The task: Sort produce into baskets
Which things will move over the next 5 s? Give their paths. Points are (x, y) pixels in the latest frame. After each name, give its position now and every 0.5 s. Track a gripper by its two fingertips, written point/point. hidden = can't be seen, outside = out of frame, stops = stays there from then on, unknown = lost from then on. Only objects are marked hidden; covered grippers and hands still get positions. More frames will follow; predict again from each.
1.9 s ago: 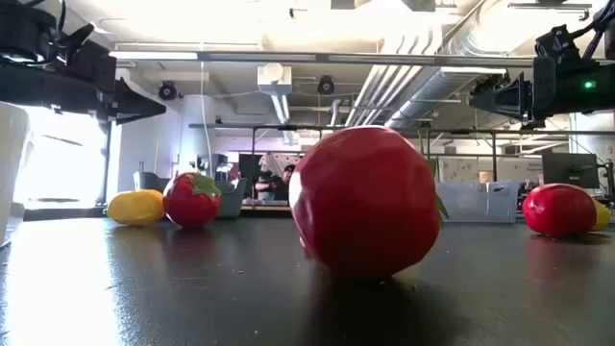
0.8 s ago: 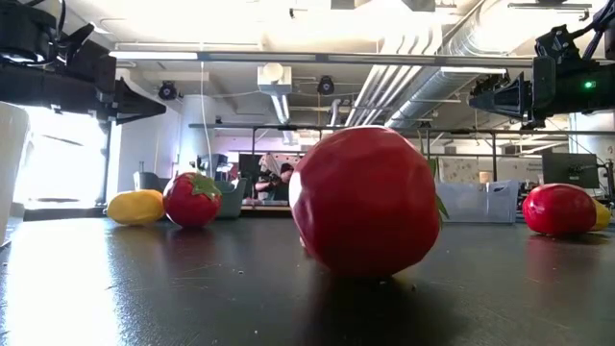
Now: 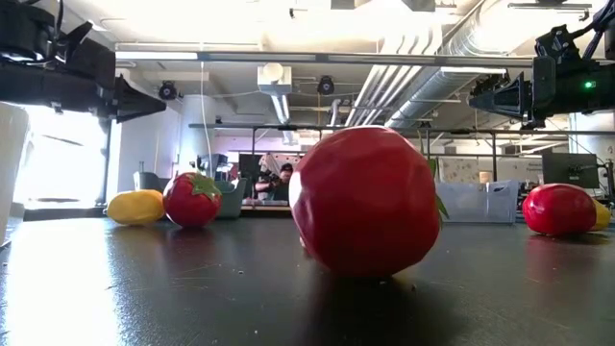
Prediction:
red tomato with green leaves: (191, 200) (191, 200) (191, 200) (191, 200) (191, 200) (191, 200) (195, 197) (205, 188) (214, 180) stops
left gripper: (166, 106)/(164, 108) (167, 62)/(165, 64) (188, 80)/(176, 94) (220, 105)/(213, 67) (207, 144)/(207, 116) (195, 183)/(201, 166) (193, 202)/(198, 192) (208, 190)/(201, 185) (223, 178)/(204, 178) stops

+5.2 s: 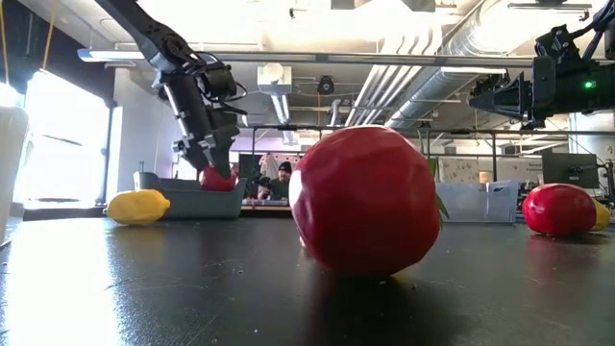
red tomato with green leaves: (217, 180) (215, 192) (215, 197) stops
left gripper: (229, 179)/(207, 179) (227, 190)/(207, 187) (233, 176)/(217, 175) (258, 149)/(247, 153) (293, 124)/(285, 134) (285, 110)/(281, 115) (286, 100)/(282, 104) (285, 105)/(281, 109) (283, 116)/(279, 119) (281, 120)/(277, 124) (281, 120)/(277, 124)
right gripper: (469, 102)/(471, 105) (469, 102)/(471, 105) (469, 102)/(471, 105) (469, 102)/(471, 105) (469, 102)/(471, 105) (469, 102)/(471, 105) (475, 112)/(476, 117) (456, 118)/(460, 128) (412, 135)/(422, 148) (379, 175)/(394, 182) (370, 213)/(387, 213)

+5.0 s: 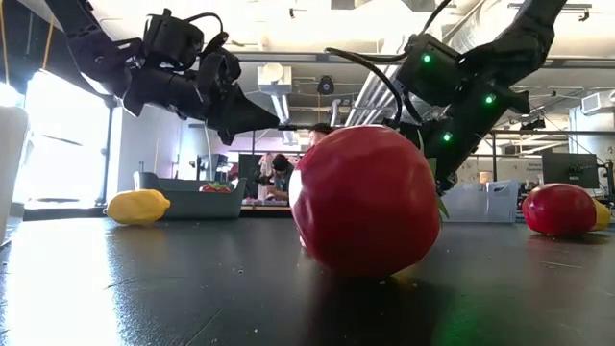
yellow lemon: hidden hidden (305, 122) (296, 109) (289, 102) (273, 81) (183, 28) hidden hidden hidden hidden
left gripper: (281, 120)/(277, 124) (282, 108)/(281, 126) (284, 97)/(286, 127) (286, 91)/(289, 126) (287, 82)/(282, 116) (271, 63)/(266, 94) (182, 9)/(182, 48) outside outside outside outside
right gripper: (370, 215)/(386, 215) (338, 171)/(345, 167) (311, 133)/(310, 125) (301, 122)/(301, 113) (295, 115)/(296, 107) (297, 104)/(300, 98) (314, 99)/(319, 99) (317, 108)/(321, 109) (318, 109)/(322, 111) (318, 107)/(326, 112) (319, 103)/(332, 113)

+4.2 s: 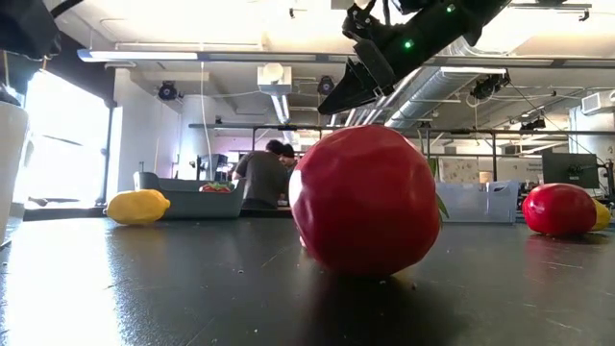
white garlic bulb: (330, 230) (330, 230) (330, 230) (330, 230) (330, 230) (330, 230) (330, 230) (296, 193) (290, 155) (316, 131) (336, 114)
left gripper: outside outside outside (122, 72)/(111, 96) (149, 97)/(146, 91) (175, 117)/(171, 119) (178, 120)/(174, 123) stops
right gripper: (318, 110)/(322, 111) (319, 105)/(328, 112) (319, 101)/(334, 113) (320, 97)/(340, 114) (294, 137)/(341, 146) (298, 166)/(358, 167) (299, 196)/(354, 196) (269, 185)/(319, 180) (268, 149)/(309, 143) (300, 128)/(330, 121) (326, 115)/(345, 107)

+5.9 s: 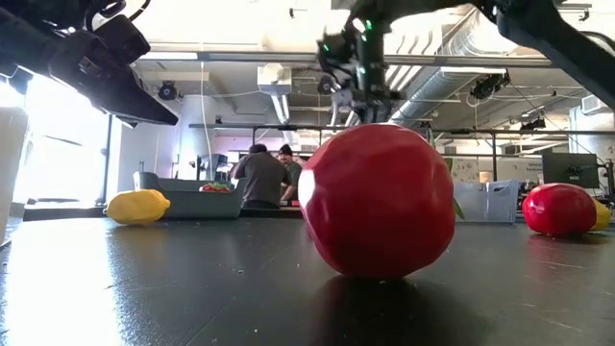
yellow lemon: (589, 214) (589, 214) (589, 214) (589, 214) (589, 214) (589, 214) (589, 214) (583, 214) (563, 214) (559, 214) hidden
glossy red tomato: (559, 210) (559, 210) (559, 210) (559, 210) (559, 210) (559, 210) (559, 210) (566, 208) (590, 206) (600, 210) (600, 210)
left gripper: (178, 120)/(174, 123) (180, 120)/(176, 123) (180, 120)/(176, 123) (181, 116)/(177, 119) (185, 110)/(181, 112) (199, 99)/(195, 102) (216, 104)/(212, 108) (219, 105)/(215, 108) (219, 105)/(215, 108) (220, 103)/(216, 106) (222, 91)/(219, 95)
right gripper: (369, 140)/(365, 136) (424, 139)/(434, 135) (425, 189)/(435, 187) (430, 199)/(441, 197) (433, 199)/(445, 197) (443, 174)/(455, 171) (519, 163)/(521, 157) (556, 201)/(549, 196) (563, 216)/(552, 209) (533, 211)/(524, 203) (373, 159)/(384, 163)

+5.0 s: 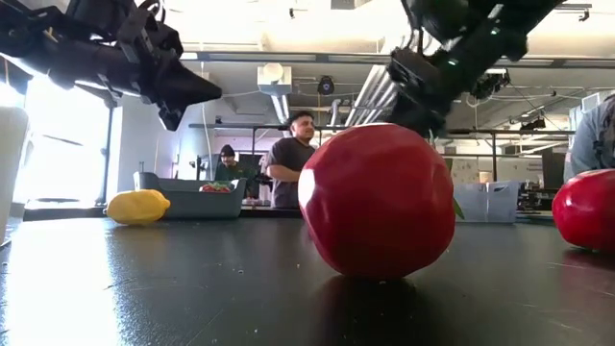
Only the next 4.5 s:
yellow lemon: hidden (314, 94) (312, 65) (314, 63) (314, 64) (313, 71) (286, 83) (167, 73) (48, 62) hidden
left gripper: (222, 91)/(219, 95) (248, 83)/(247, 94) (276, 86)/(268, 96) (308, 69)/(291, 80) (323, 67)/(304, 78) (324, 67)/(305, 77) (295, 82)/(277, 85) (172, 76)/(161, 68) (49, 70)/(46, 50) outside
right gripper: (373, 159)/(384, 163) (302, 78)/(315, 98) (303, 49)/(314, 71) (306, 46)/(317, 68) (306, 47)/(317, 69) (306, 49)/(318, 72) (309, 53)/(324, 76) (318, 70)/(328, 85) (327, 87)/(332, 94) (331, 96)/(334, 100)

